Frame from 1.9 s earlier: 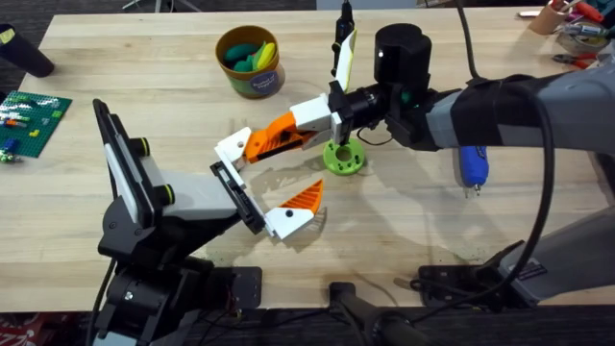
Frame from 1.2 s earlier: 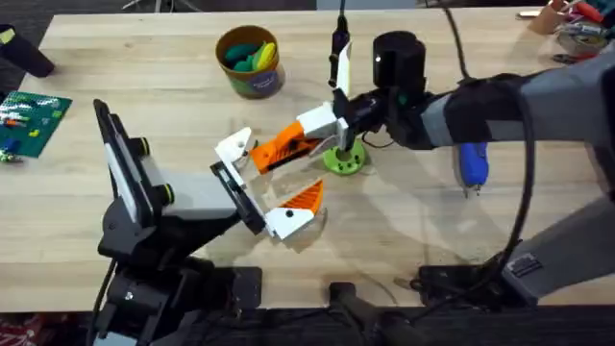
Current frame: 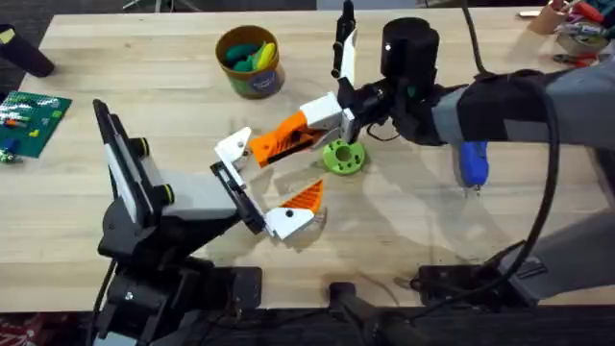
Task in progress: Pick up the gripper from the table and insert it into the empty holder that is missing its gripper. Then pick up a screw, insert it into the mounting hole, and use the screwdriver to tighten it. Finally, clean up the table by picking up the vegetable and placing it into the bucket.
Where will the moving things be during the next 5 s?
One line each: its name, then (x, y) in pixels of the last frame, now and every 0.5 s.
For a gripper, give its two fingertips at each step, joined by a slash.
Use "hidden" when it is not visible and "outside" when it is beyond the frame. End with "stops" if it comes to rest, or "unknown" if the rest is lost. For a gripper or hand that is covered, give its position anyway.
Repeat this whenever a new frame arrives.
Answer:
orange ribbed gripper finger: (277, 147) (312, 139) (313, 139) (317, 137) (312, 153) (307, 169) (302, 181) (297, 178) (292, 174) (289, 171) (289, 168)
left gripper: (250, 130)/(322, 180) (250, 130)/(322, 180) (263, 137)/(330, 197) (278, 149)/(334, 222) (278, 149)/(334, 222) (278, 149)/(334, 223) (278, 149)/(334, 223) (278, 149)/(334, 223) (278, 149)/(334, 223) (274, 144)/(333, 216) (273, 143)/(333, 214)
right gripper: (276, 132)/(282, 145) (310, 130)/(314, 142) (312, 129)/(316, 142) (316, 126)/(320, 140) (310, 142)/(314, 156) (304, 159)/(309, 171) (299, 171)/(304, 183) (294, 166)/(299, 179) (290, 162)/(294, 175) (286, 159)/(291, 173) (287, 156)/(291, 170)

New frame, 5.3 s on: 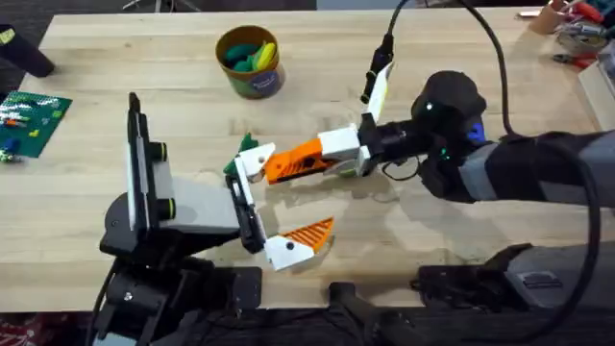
orange ribbed gripper finger: (292, 167) (286, 166) (282, 168) (278, 165) (274, 163) (273, 161) (272, 161) (275, 162) stops
left gripper: (275, 145)/(333, 217) (275, 146)/(333, 217) (274, 146)/(333, 217) (273, 145)/(332, 215) (272, 143)/(332, 214) (271, 141)/(332, 211) (269, 141)/(332, 209) (288, 151)/(332, 214) (312, 164)/(333, 220) stops
right gripper: (291, 154)/(295, 168) (286, 154)/(291, 168) (281, 155)/(286, 170) (276, 152)/(282, 167) (272, 149)/(278, 164) (271, 147)/(277, 162) (270, 146)/(276, 162) (268, 140)/(276, 160) (265, 132)/(277, 158) (273, 125)/(284, 151) (307, 101)/(314, 128)

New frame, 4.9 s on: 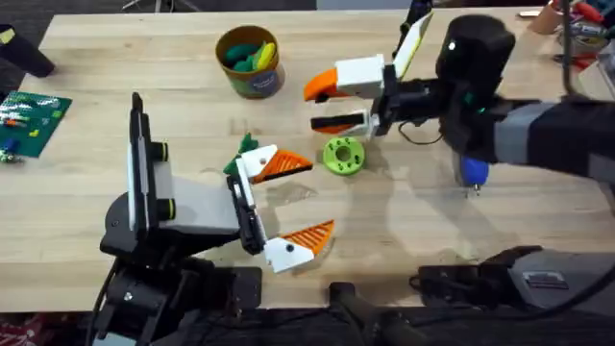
right gripper: (305, 96)/(311, 125) (309, 118)/(315, 136) (301, 137)/(306, 146) (296, 144)/(302, 157) (289, 151)/(296, 165) stops

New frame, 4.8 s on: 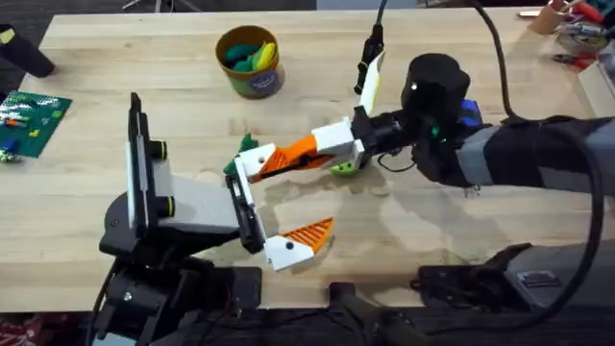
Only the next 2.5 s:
right gripper: (286, 155)/(291, 166) (286, 155)/(291, 166) (286, 155)/(291, 166) (284, 152)/(291, 166) (281, 141)/(293, 164) (290, 131)/(301, 153)

